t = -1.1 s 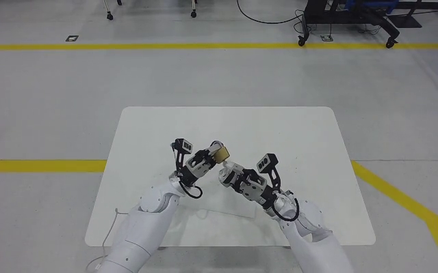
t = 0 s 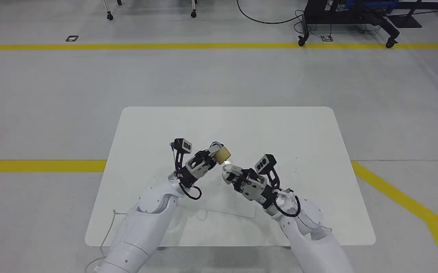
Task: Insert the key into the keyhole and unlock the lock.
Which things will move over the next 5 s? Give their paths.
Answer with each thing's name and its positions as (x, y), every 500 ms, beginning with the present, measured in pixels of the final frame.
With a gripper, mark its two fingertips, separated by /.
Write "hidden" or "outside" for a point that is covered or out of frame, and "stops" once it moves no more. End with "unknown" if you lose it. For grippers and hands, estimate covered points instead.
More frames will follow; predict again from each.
brass padlock: (220, 153) (217, 153) (215, 152) (213, 152) (216, 155) (216, 155) (212, 155) (207, 155) (205, 160) (212, 180) (215, 188)
small silver key: (227, 162) (224, 162) (222, 162) (220, 162) (222, 166) (222, 166) (218, 166) (214, 167) (210, 171) (211, 190) (212, 198)
robot's left gripper: (223, 145)/(223, 144) (221, 145)/(221, 145) (214, 143)/(214, 143) (215, 143)/(215, 143) (219, 146)/(219, 146) (220, 147)/(220, 147) (219, 148)/(219, 148) (210, 144)/(210, 144) (211, 148)/(211, 148) (220, 181)/(220, 181) (198, 168)/(219, 173)
robot's right gripper: (224, 165)/(224, 166) (227, 166)/(226, 167) (235, 160)/(227, 171) (235, 157)/(222, 183) (225, 163)/(222, 171) (223, 167)/(223, 168) (226, 166)/(225, 167) (249, 153)/(241, 162) (264, 143)/(236, 178) stops

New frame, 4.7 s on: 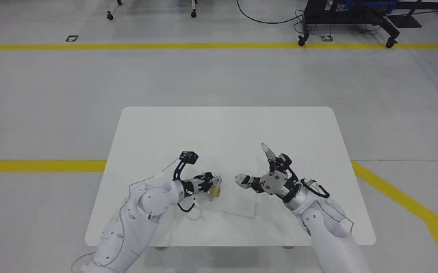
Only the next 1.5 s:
robot's left gripper: (213, 178)/(220, 179) (180, 151)/(204, 160) (136, 138)/(168, 151) (136, 138)/(168, 151)
robot's right gripper: (264, 143)/(236, 178) (264, 143)/(236, 178) (264, 143)/(235, 178) (299, 127)/(301, 138)

